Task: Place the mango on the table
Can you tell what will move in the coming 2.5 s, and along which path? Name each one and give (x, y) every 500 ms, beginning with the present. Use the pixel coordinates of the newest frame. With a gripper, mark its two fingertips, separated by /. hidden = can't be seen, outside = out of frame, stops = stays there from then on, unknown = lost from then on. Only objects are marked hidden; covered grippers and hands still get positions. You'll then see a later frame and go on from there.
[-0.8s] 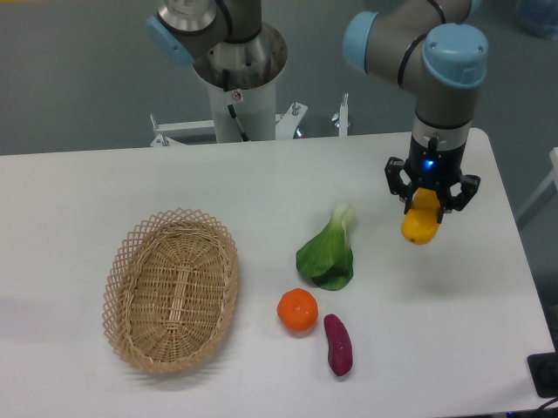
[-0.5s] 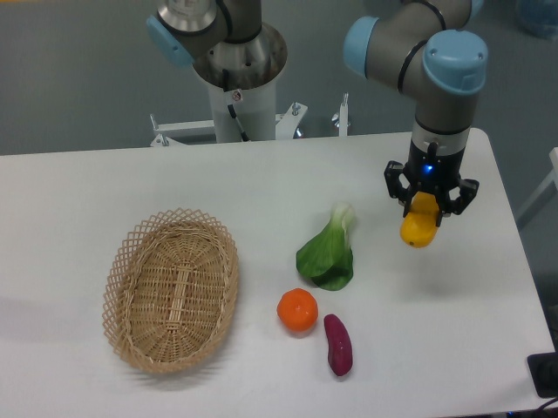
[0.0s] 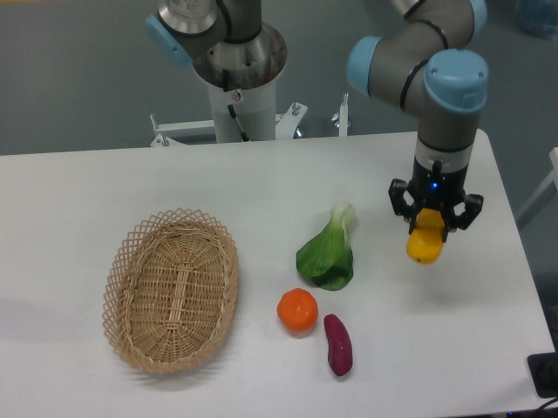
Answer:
yellow mango: (426, 236) (425, 283) (403, 301) (385, 315) stops
gripper: (439, 236)/(418, 231) (440, 283)/(417, 281) (405, 312)/(384, 308) (408, 314)/(367, 307) (424, 315)/(373, 307) (463, 268)/(409, 253)

